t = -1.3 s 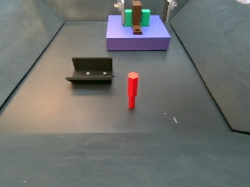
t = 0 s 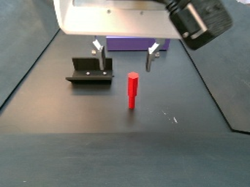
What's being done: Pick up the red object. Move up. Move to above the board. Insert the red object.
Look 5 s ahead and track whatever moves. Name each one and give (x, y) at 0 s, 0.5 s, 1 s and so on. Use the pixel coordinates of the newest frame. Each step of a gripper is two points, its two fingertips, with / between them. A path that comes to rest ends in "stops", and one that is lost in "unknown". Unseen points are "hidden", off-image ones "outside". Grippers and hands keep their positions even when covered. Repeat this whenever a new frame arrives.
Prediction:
red hexagonal peg: (132, 89) (132, 89) (131, 89) (130, 89) (130, 89) (127, 87) (126, 69) (128, 27) (131, 5) hidden hidden
gripper: (103, 66)/(144, 69) (105, 74)/(144, 76) (109, 84)/(145, 86) (121, 85)/(137, 86) (120, 85)/(136, 86) (117, 80)/(133, 82) (115, 65)/(133, 66) (113, 0)/(138, 2) outside outside outside

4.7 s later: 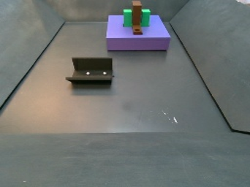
red hexagonal peg: hidden hidden hidden (142, 4) (140, 12) (139, 15) (138, 15) (138, 17) (138, 20) (137, 21) (136, 21)
gripper: outside outside outside outside (134, 4)/(145, 3) (133, 9)/(144, 9) (132, 10)/(143, 10) (133, 13)/(143, 13) (132, 19)/(142, 18) (131, 20)/(141, 20) (130, 23)/(140, 22)

